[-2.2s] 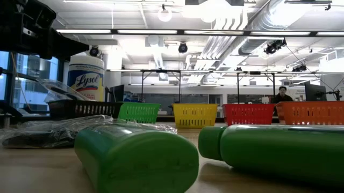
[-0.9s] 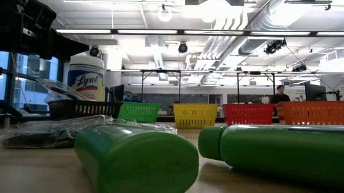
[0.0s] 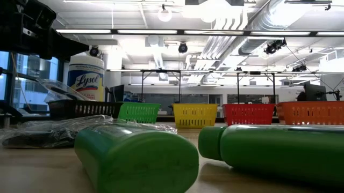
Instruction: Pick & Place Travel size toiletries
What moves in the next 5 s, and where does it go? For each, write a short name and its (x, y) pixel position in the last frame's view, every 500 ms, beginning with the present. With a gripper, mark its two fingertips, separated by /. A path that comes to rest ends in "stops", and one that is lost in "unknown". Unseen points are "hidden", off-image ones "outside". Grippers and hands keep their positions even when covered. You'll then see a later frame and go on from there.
toiletry in clear plastic sleeve: (66, 93) (66, 93) (66, 93) (66, 93) (66, 93) (63, 97) (60, 100) stops
robot's left gripper: (87, 47)/(87, 47) (87, 47)/(87, 47) (87, 47)/(87, 47) (87, 47)/(87, 47) (84, 45)/(84, 45) (83, 50)/(83, 50) (82, 53)/(82, 53) (82, 54)/(82, 54) (82, 55)/(82, 55) stops

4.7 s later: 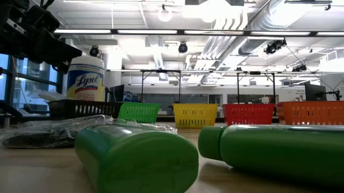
black comb in clear wrapper: hidden hidden hidden hidden hidden hidden hidden hidden (317, 2) (306, 6) hidden

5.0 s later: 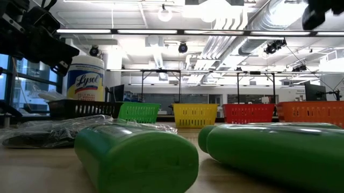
black comb in clear wrapper: hidden hidden hidden hidden (284, 0) (283, 2) (281, 5) (281, 5) (282, 6) (283, 8) (283, 12)
robot's left gripper: (77, 55)/(77, 55) (78, 55)/(78, 55) (79, 55)/(79, 55) (79, 55)/(79, 55) (79, 55)/(79, 55) (79, 55)/(79, 55) (79, 56)/(79, 56) (79, 56)/(79, 56) (79, 56)/(79, 56) (80, 55)/(80, 55) (95, 26)/(95, 26)
robot's right gripper: outside outside outside outside (285, 3)/(285, 3) (285, 2)/(285, 2) (283, 5)/(283, 5) (283, 4)/(283, 4) (282, 7)/(282, 7) stops

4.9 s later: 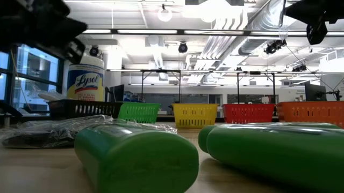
black comb in clear wrapper: (283, 12) (284, 12) (284, 12) (284, 12) (277, 14) (269, 18) (262, 20) (261, 20) (260, 19) (257, 23) (253, 31)
robot's left gripper: (86, 29)/(86, 29) outside outside outside outside outside outside outside outside outside outside
robot's right gripper: (283, 10)/(283, 10) (284, 8)/(284, 8) (283, 10)/(282, 10) (282, 11)/(282, 11) (281, 13)/(281, 13) (264, 24)/(264, 24) (259, 18)/(259, 18) (259, 11)/(259, 11) (258, 11)/(258, 11) (259, 18)/(259, 18) (257, 28)/(257, 28)

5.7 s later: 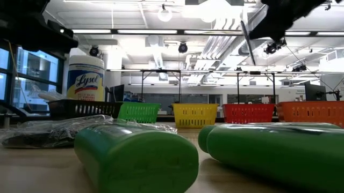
black comb in clear wrapper: (248, 42) (242, 78) (240, 96) (232, 86) (236, 80) (247, 85) (250, 95) (251, 107) (250, 114) stops
robot's left gripper: (77, 43)/(77, 43) (77, 43)/(77, 43) (74, 42)/(74, 42) (74, 43)/(74, 43) (70, 44)/(70, 44) (66, 40)/(66, 40) (66, 38)/(66, 38) (66, 38)/(66, 38) (66, 37)/(66, 37) (78, 27)/(78, 27) (86, 11)/(86, 11)
robot's right gripper: (247, 39)/(247, 39) (239, 72)/(239, 72) (244, 94)/(244, 94) (235, 79)/(235, 79) (227, 68)/(227, 68) (245, 74)/(245, 74) (246, 93)/(246, 93) (256, 107)/(256, 107) (246, 98)/(252, 104) (237, 37)/(236, 41) (247, 13)/(247, 14)

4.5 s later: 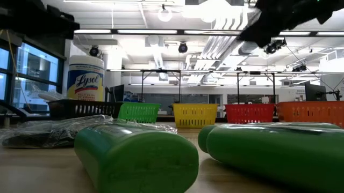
robot's left gripper: (78, 27)/(78, 27) (86, 11)/(86, 11) (78, 9)/(78, 9) (74, 21)/(74, 21) (76, 42)/(76, 42) (76, 43)/(76, 43) (76, 49)/(76, 49) (75, 53)/(75, 53) (73, 52)/(73, 52) stops
robot's right gripper: (237, 37)/(236, 41) (247, 13)/(247, 14) outside (269, 19)/(269, 19) (267, 26)/(267, 27) (266, 37)/(265, 38) (264, 44)/(263, 45) (264, 46)/(264, 46) (264, 47)/(264, 47) (265, 52)/(265, 52) (265, 53)/(265, 53)

